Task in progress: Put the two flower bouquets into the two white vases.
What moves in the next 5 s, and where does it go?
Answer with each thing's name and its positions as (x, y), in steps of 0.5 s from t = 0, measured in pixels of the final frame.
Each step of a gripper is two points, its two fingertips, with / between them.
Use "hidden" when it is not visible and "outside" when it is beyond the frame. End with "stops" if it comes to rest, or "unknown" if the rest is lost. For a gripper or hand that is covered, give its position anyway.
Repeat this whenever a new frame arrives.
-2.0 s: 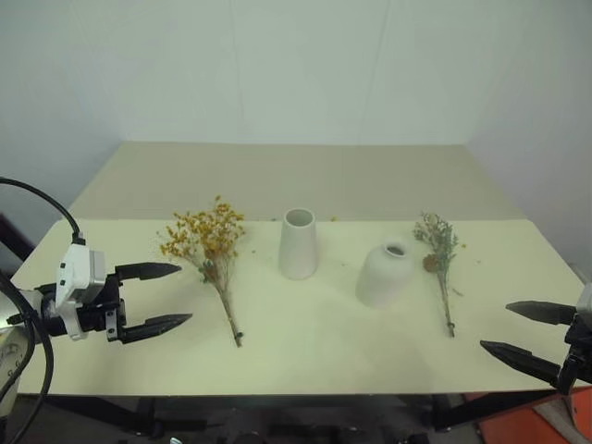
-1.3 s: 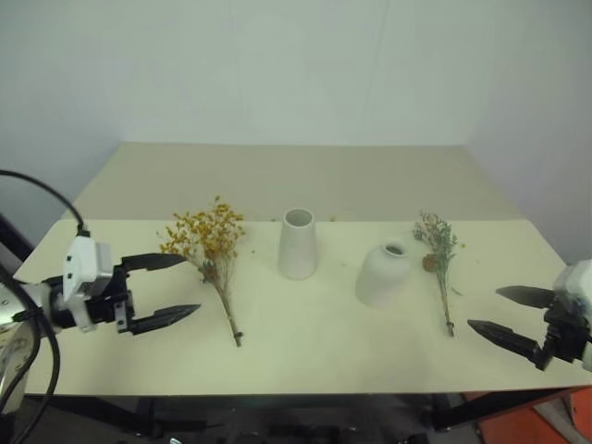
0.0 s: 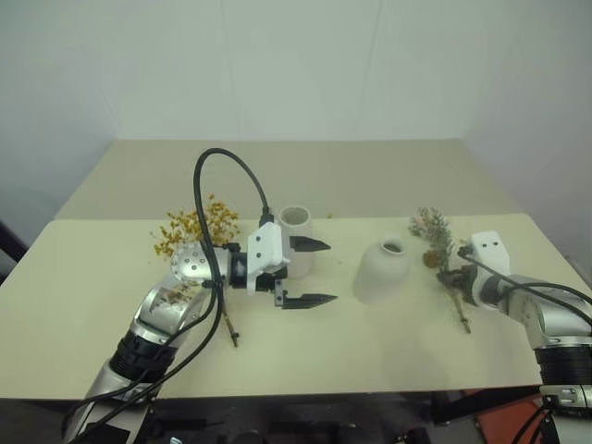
green bouquet with pine cone: (438, 258) (454, 225) (516, 102) (489, 102) (447, 131) (425, 149) (388, 167) (338, 182) (340, 182) (341, 181) (388, 198)
left gripper: (331, 247)/(338, 297) (324, 249)/(332, 297) (315, 238)/(325, 285) (317, 230)/(331, 275) (316, 231)/(329, 276) (315, 232)/(328, 277) (316, 234)/(329, 279) (321, 233)/(332, 279) (327, 219)/(341, 265) (333, 203)/(353, 240) (369, 192)/(387, 241)
right gripper: (444, 271)/(438, 277) (452, 246)/(446, 250) (480, 139)/(474, 138) (444, 149)/(438, 147) (409, 182)/(403, 181) (400, 198)/(389, 200) (413, 206)/(383, 214) (454, 220)/(409, 222) (465, 228)/(419, 228) stops

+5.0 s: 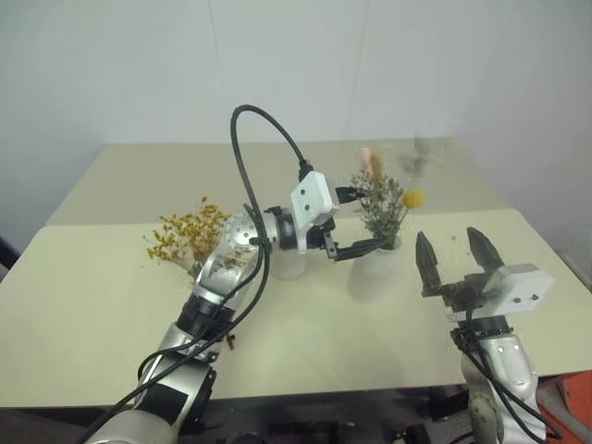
yellow flower bouquet: (198, 258) (199, 258) (205, 257) (205, 257) (205, 257) (217, 256) (196, 178) (168, 79) (257, 59) (295, 72) (302, 104)
left gripper: (369, 192)/(387, 241) (321, 219)/(338, 259) (238, 266)/(267, 296) (192, 292)/(248, 295) (199, 277)/(228, 280) (220, 282)/(228, 282) (201, 217)/(209, 218) (178, 134)/(186, 135) (269, 102)/(275, 105) (305, 118)/(310, 122) (308, 156)/(312, 160)
right gripper: (468, 228)/(419, 231) (449, 246)/(408, 268) (386, 259)/(363, 301) (341, 255)/(335, 303) (331, 261)/(324, 307) (337, 256)/(324, 301) (342, 246)/(324, 288) (349, 234)/(325, 274) (370, 241)/(335, 271) (379, 248)/(342, 274) (377, 251)/(341, 278)

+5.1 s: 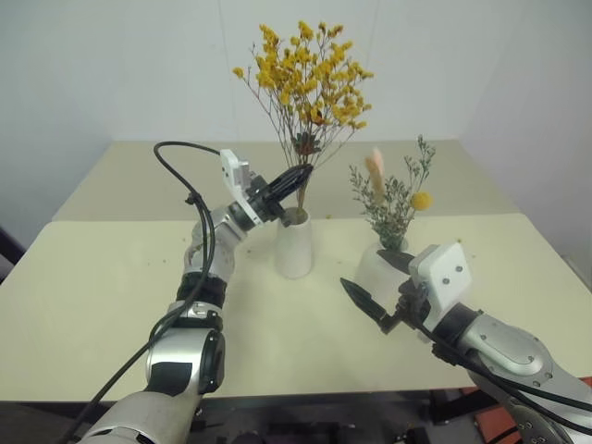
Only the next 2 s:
yellow flower bouquet: (303, 111) (301, 141) (302, 147) (290, 171) (292, 171)
left gripper: (309, 164)/(313, 167) (301, 185)/(307, 191) (289, 181)/(305, 199) (259, 203)/(281, 232) (214, 237)/(234, 271)
right gripper: (376, 252)/(340, 278) (375, 253)/(339, 280) (372, 255)/(337, 282) (373, 257)/(339, 284) (402, 264)/(368, 290)

